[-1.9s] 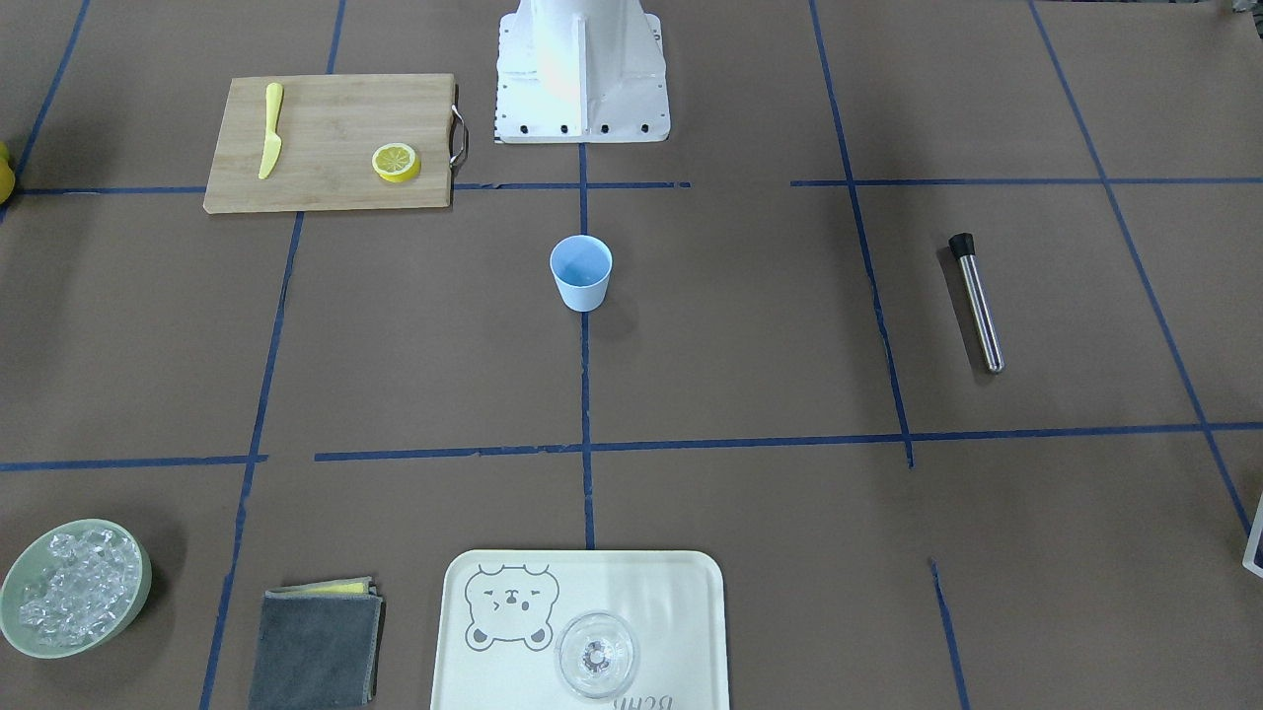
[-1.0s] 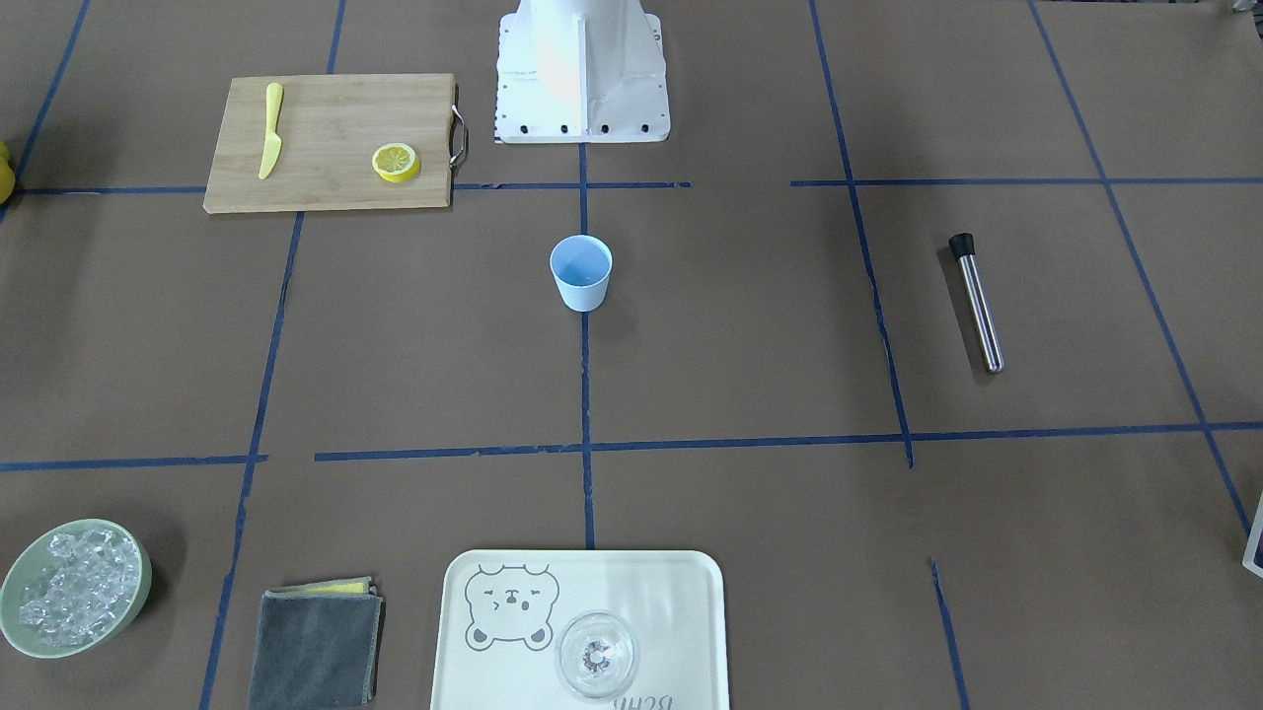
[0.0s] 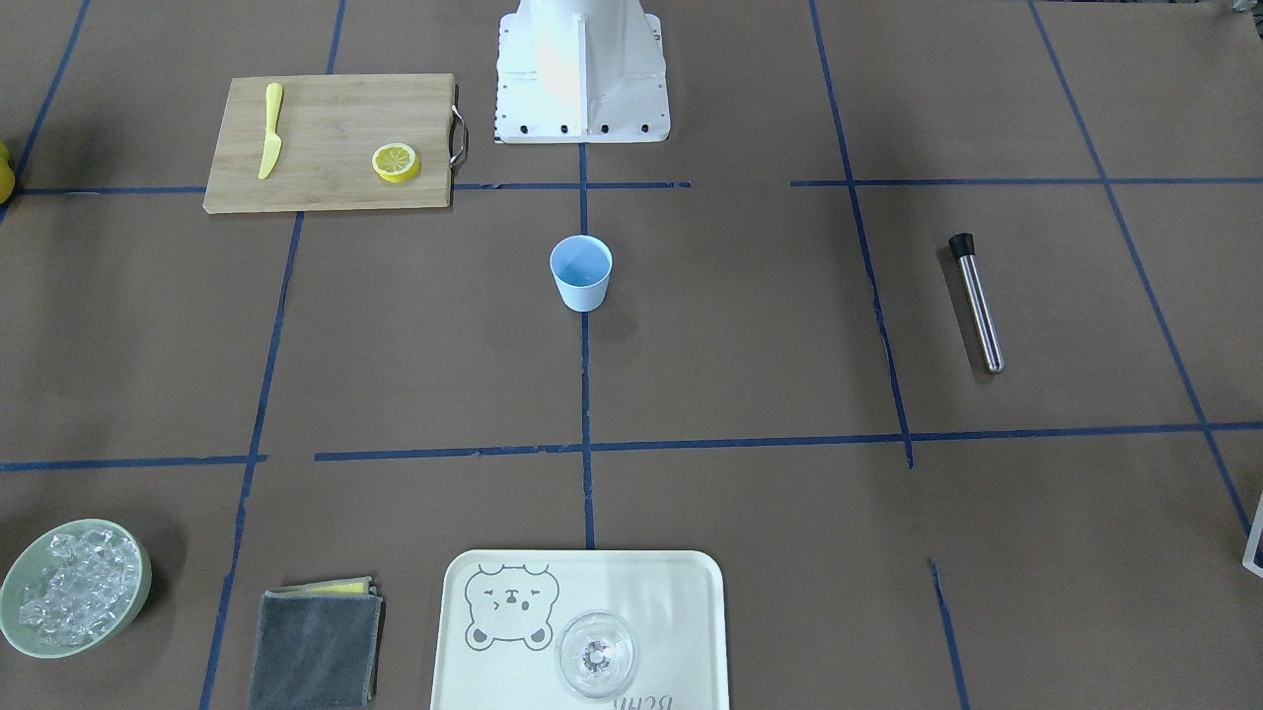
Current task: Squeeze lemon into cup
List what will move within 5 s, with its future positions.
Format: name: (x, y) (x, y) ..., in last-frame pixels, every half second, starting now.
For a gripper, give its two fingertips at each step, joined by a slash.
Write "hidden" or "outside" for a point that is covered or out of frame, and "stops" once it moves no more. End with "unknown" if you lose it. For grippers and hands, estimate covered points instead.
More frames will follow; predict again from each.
robot's right gripper: outside (93, 215)/(8, 250) (247, 204)/(169, 224) (372, 183)/(302, 189) (433, 165)/(366, 167) (425, 175)/(361, 179) (423, 169)/(360, 173) (426, 162)/(364, 166) stops

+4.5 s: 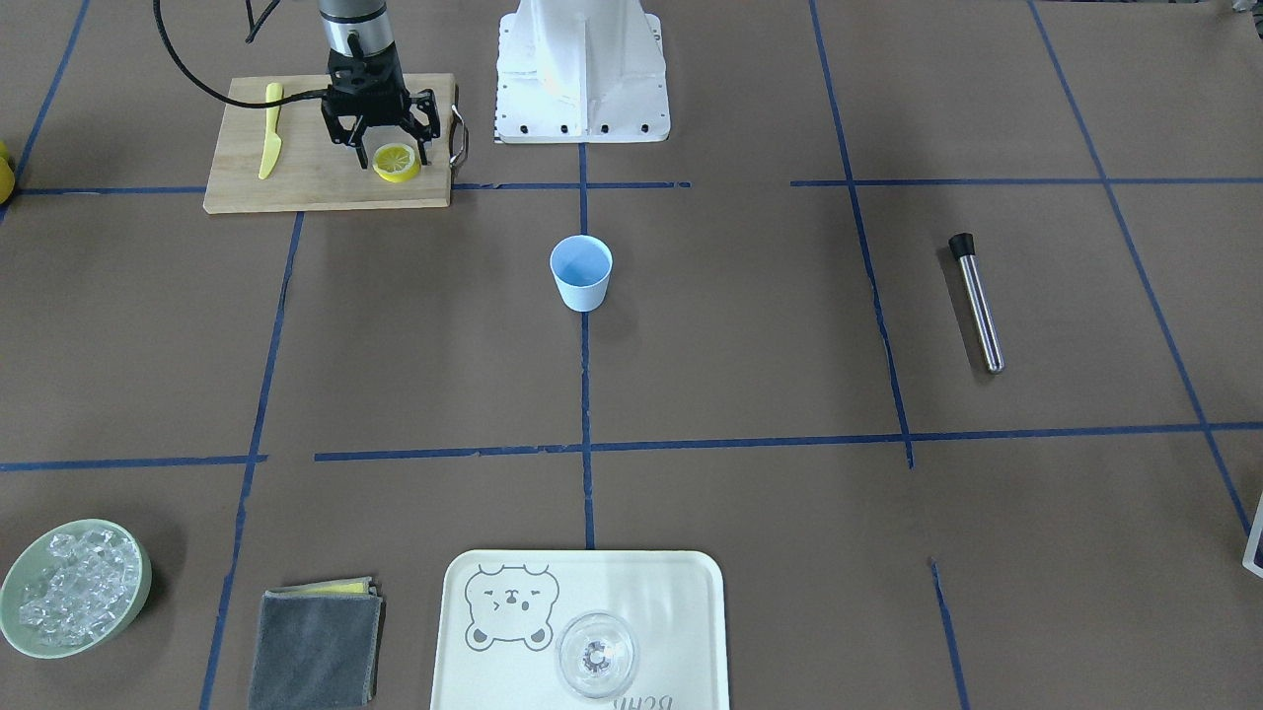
yellow lemon slice: (397, 160) (397, 160) (397, 160) (397, 159) (400, 155) (403, 152) (404, 152) (406, 152) (416, 152) (443, 166) (489, 193)
robot's right gripper: (422, 162)/(367, 166) (419, 164)/(369, 167) (417, 165)/(373, 168) (417, 165)/(375, 168) (419, 162)/(377, 165) (423, 154)/(382, 158) (426, 152)/(383, 157) (428, 154)/(385, 159) (439, 155)/(396, 160) (480, 153)/(435, 157) (512, 179)/(466, 183)

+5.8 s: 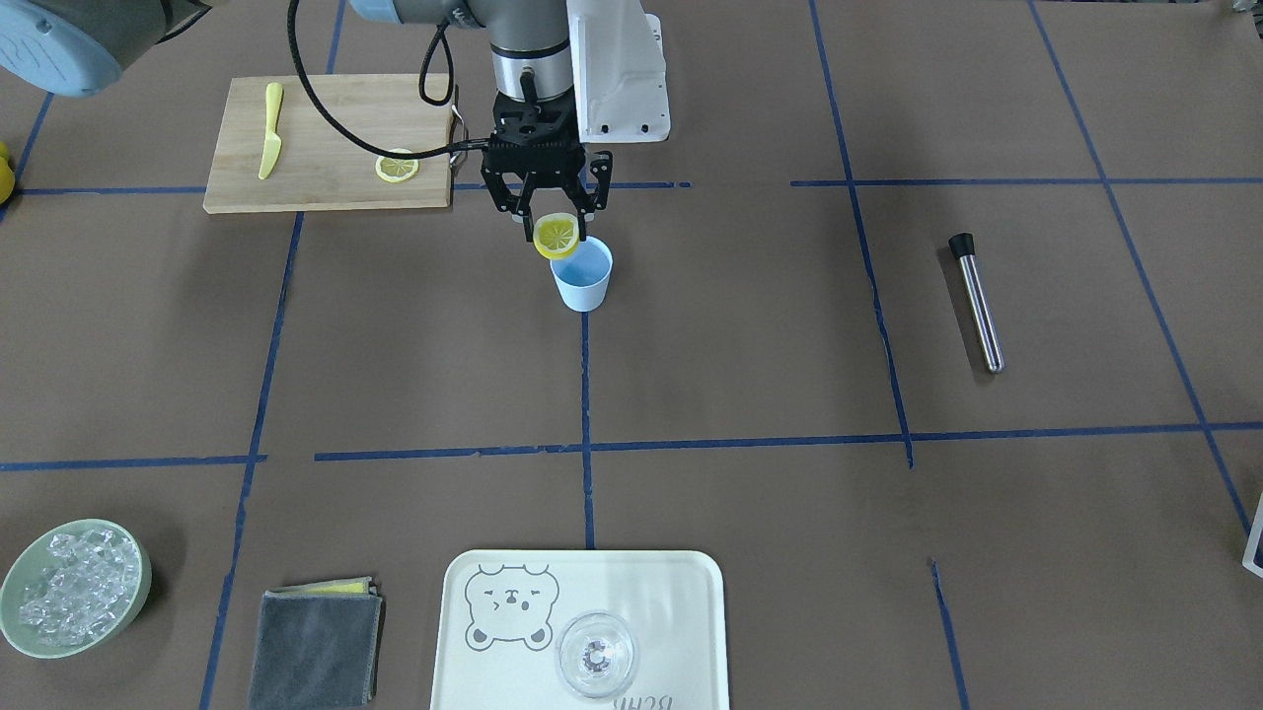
yellow lemon slice: (556, 235) (574, 252) (579, 255) (578, 249) (580, 260) (582, 272) stops
robot's left gripper: outside outside outside outside outside outside outside outside outside/(1242, 253) (1171, 313)/(1102, 303) (1059, 355)/(1025, 355)
robot's right gripper: (580, 238)/(533, 239) (606, 264)/(558, 263) (603, 259)/(556, 258) (602, 254)/(553, 253) (609, 250)/(549, 248) (586, 255)/(514, 259) (452, 304)/(369, 324) (256, 353)/(161, 377) (95, 353)/outside outside outside

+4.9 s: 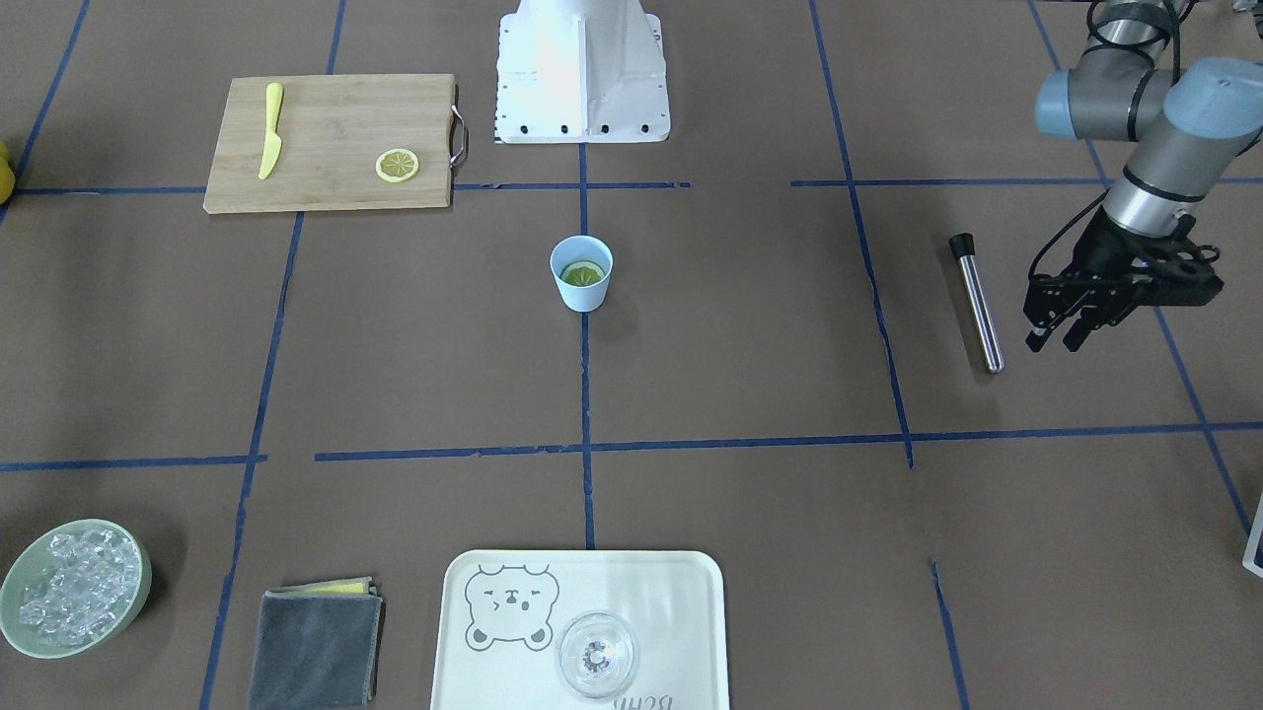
steel muddler with black tip: (977, 302) (977, 302) (978, 302) (979, 302) (981, 302) (981, 300) (962, 297) (898, 277) (780, 232) (677, 200) (625, 210)
robot's left gripper: (1068, 347)/(1035, 347) (1032, 371)/(993, 369) (1011, 363)/(974, 361) (1008, 356)/(973, 353) (1009, 352)/(978, 350) (999, 350)/(980, 349) (963, 346)/(943, 339) (898, 326)/(876, 310) (826, 265)/(805, 244) (647, 179)/(631, 154) (568, 177)/(555, 153)

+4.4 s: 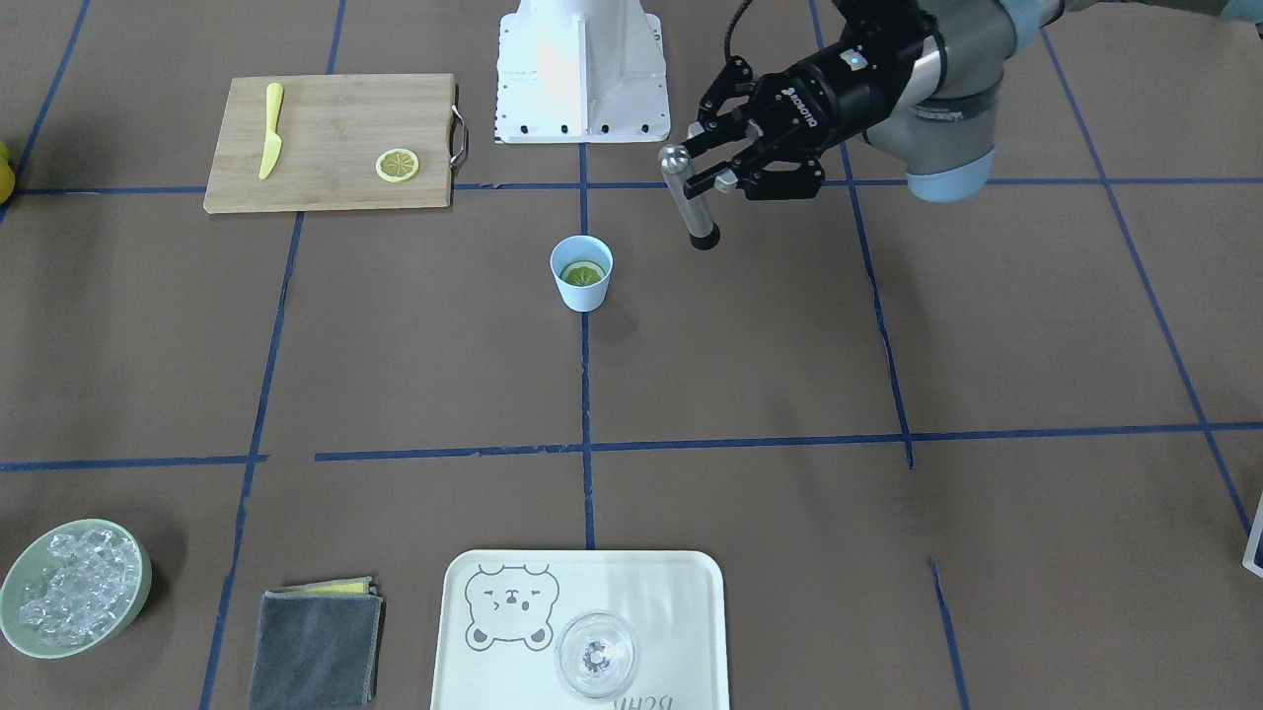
steel muddler with black tip: (689, 197) (637, 208) (586, 218) (560, 226) (559, 232) (561, 238) (568, 245) (591, 254) (615, 262) (741, 295) (858, 312)
robot's left gripper: (684, 191)/(668, 166) (580, 172)/(567, 147) (544, 201)/(532, 179) (541, 220)/(528, 200) (540, 228)/(527, 209) (546, 245)/(534, 227) (539, 227)/(526, 209) (549, 211)/(534, 190) (592, 260)/(572, 240) (722, 334)/(699, 321) (872, 360)/(848, 355)

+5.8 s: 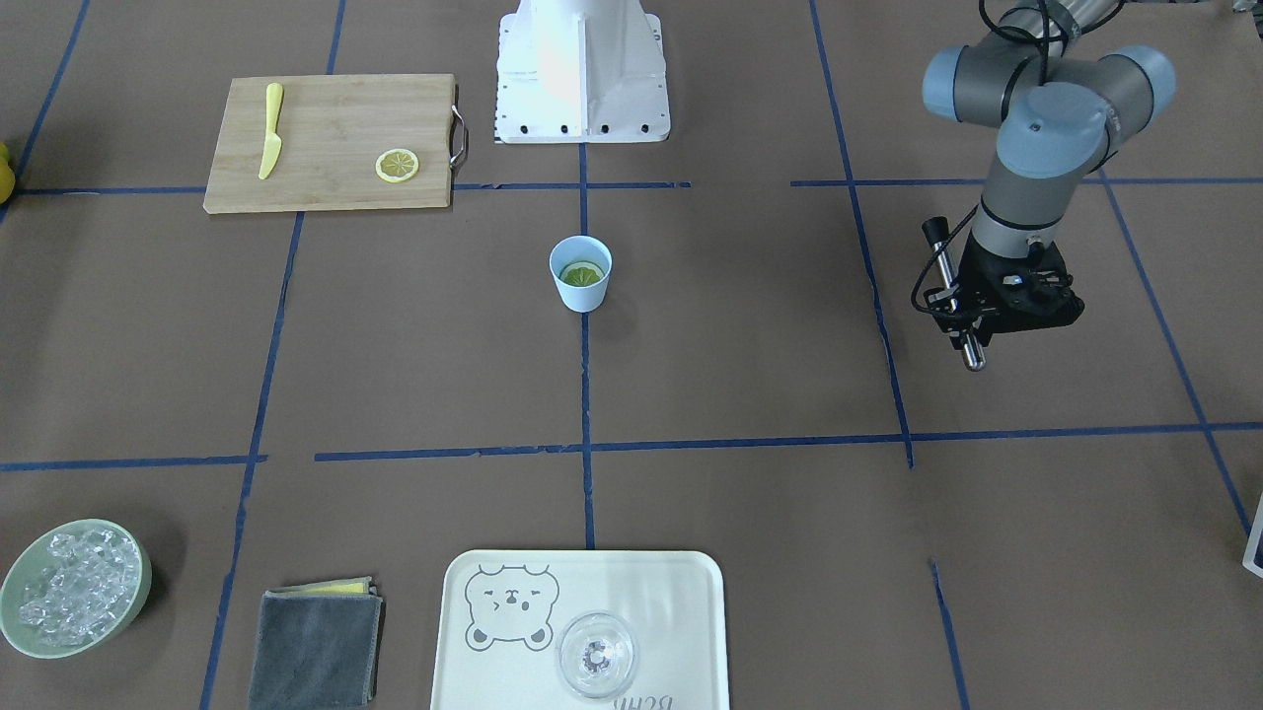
steel muddler with black tip: (955, 294) (962, 303) (968, 313) stops
robot's left gripper: (976, 344)/(955, 346) (987, 368)/(967, 368) (990, 369)/(970, 370) (1015, 369)/(962, 370) (1218, 369)/(1129, 361) outside outside outside stops

